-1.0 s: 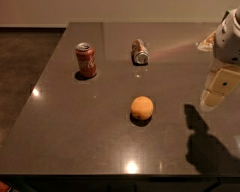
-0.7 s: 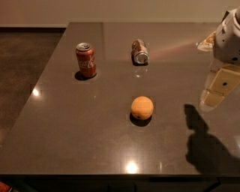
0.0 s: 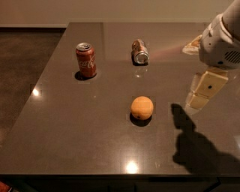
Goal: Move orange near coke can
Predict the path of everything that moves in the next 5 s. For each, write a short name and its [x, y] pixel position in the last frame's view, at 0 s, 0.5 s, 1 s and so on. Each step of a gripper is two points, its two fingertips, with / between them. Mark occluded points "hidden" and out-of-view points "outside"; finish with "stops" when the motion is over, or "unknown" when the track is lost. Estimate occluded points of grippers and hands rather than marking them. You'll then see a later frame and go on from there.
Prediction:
orange: [142, 108] [142, 108] [142, 108] [142, 108] [142, 109] [140, 108] [135, 100] [124, 90] [113, 83] [107, 82] [101, 80]
robot gripper: [190, 112]/[184, 51] [170, 122]/[164, 62] [155, 131]/[151, 73] [146, 135]/[144, 80] [139, 131]/[139, 91] [134, 121]/[134, 98] [129, 111]/[129, 90] [118, 99]/[119, 80] [106, 90]/[109, 74] [99, 88]/[103, 72] [92, 86]/[96, 71]

